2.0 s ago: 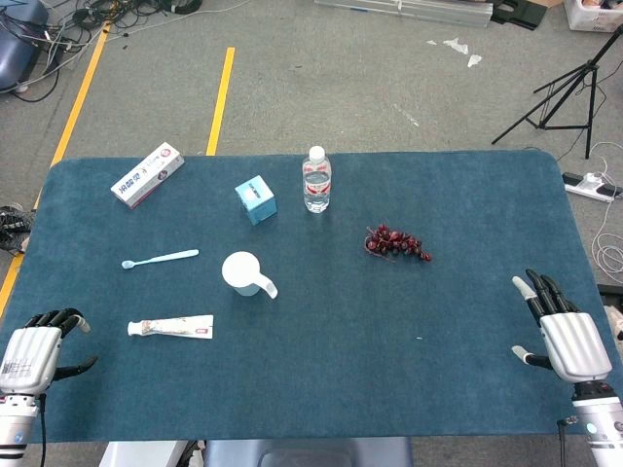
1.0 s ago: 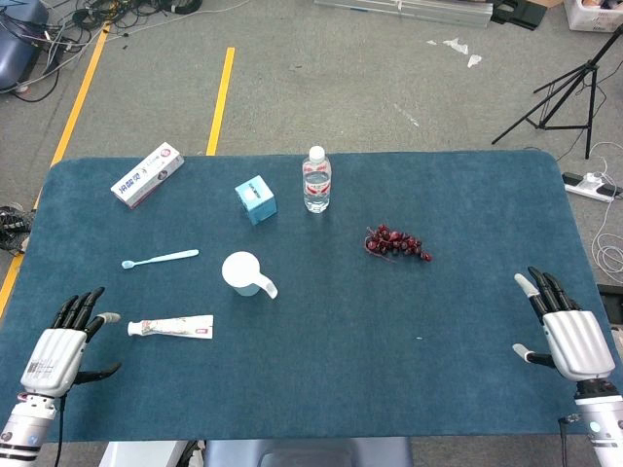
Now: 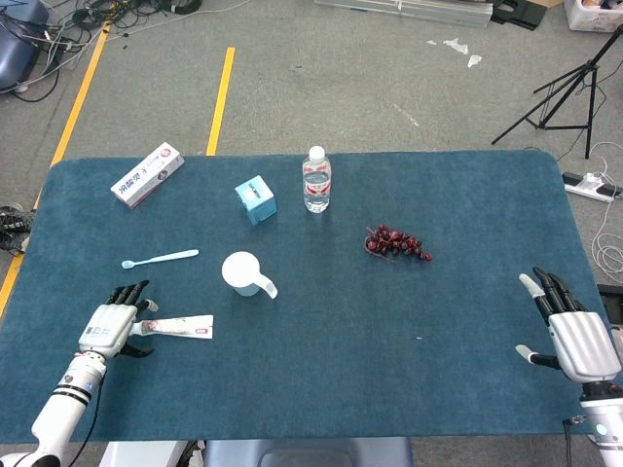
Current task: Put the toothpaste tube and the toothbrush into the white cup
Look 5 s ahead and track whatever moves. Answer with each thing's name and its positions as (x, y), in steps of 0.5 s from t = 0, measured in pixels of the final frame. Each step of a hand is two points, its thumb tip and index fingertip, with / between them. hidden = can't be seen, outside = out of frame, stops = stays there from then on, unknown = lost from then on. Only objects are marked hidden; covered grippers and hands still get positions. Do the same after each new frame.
white toothpaste tube: (172, 327) (172, 327) (172, 326) (173, 322) (173, 317) (174, 299) (186, 277) (206, 262) (217, 258) (221, 259) (227, 265)
left robot hand: (153, 350)/(156, 309) (152, 344)/(151, 310) (151, 331)/(150, 316) (152, 325)/(151, 312) (157, 320)/(157, 306) (168, 304)/(169, 287) (184, 282)/(184, 264) (202, 270)/(202, 250) (215, 264)/(216, 246) (220, 264)/(221, 246) (226, 269)/(227, 251)

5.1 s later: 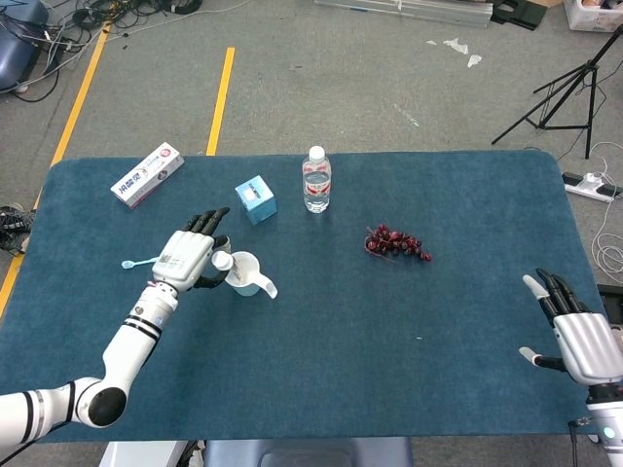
left robot hand: (227, 270)/(229, 252) (230, 271)/(232, 252) (231, 273)/(233, 254) (230, 270)/(237, 251) (223, 270)/(232, 240) (205, 270)/(214, 230) (176, 273)/(180, 232) (153, 283)/(149, 241) (159, 280)/(155, 245) (164, 278)/(160, 250) (172, 271)/(165, 250)

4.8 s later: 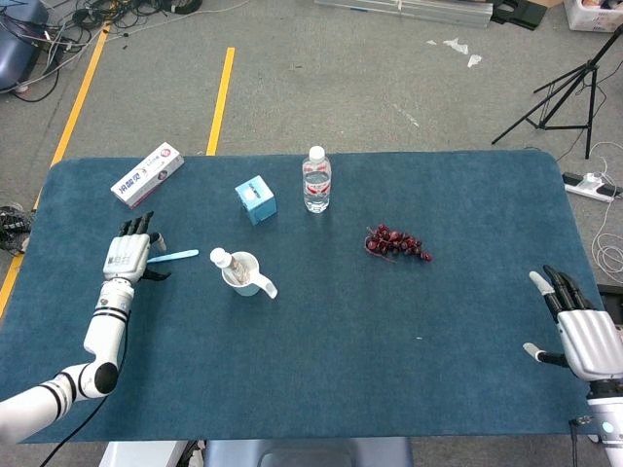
left robot hand: (170, 273)/(165, 250) (174, 269)/(166, 250) (174, 269)/(165, 253) (169, 266)/(160, 254) (165, 266)/(156, 256) stops

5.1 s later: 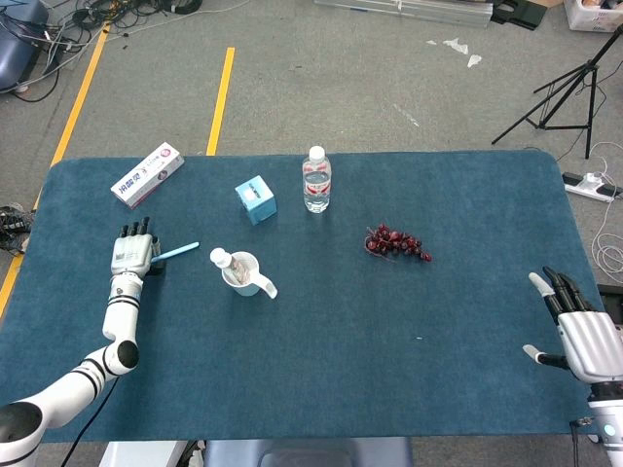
light blue toothbrush: (163, 256) (162, 254) (156, 248) (150, 241) (160, 240) (168, 244) (174, 246) (176, 236) (185, 237) (191, 239) (196, 241)
left robot hand: (165, 262)/(159, 254) (163, 258)/(158, 251) (156, 251)/(151, 245) (148, 245)/(144, 239) (159, 244)/(155, 237) (165, 248)/(163, 240) (171, 250)/(170, 241) (174, 241)/(176, 233) (184, 242)/(187, 233) (191, 244)/(194, 236) (196, 246)/(200, 239)
right robot hand: (524, 346)/(530, 273) (523, 346)/(529, 273) (524, 346)/(531, 273) (526, 346)/(533, 273) (530, 345)/(539, 272) (532, 344)/(544, 270) (535, 344)/(548, 270) (536, 341)/(548, 268) (535, 341)/(546, 268) stops

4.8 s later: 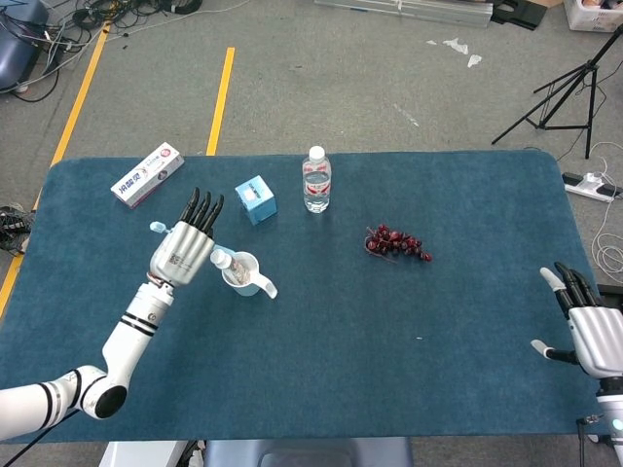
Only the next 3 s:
light blue toothbrush: (194, 240) (200, 243) (205, 247) (219, 253) (228, 253) (235, 254) (235, 254)
left robot hand: (194, 245)/(198, 237) (200, 248)/(203, 240) (205, 252)/(209, 244) (208, 261)/(222, 240) (202, 262)/(220, 232) (185, 265)/(204, 226) (135, 272)/(145, 229)

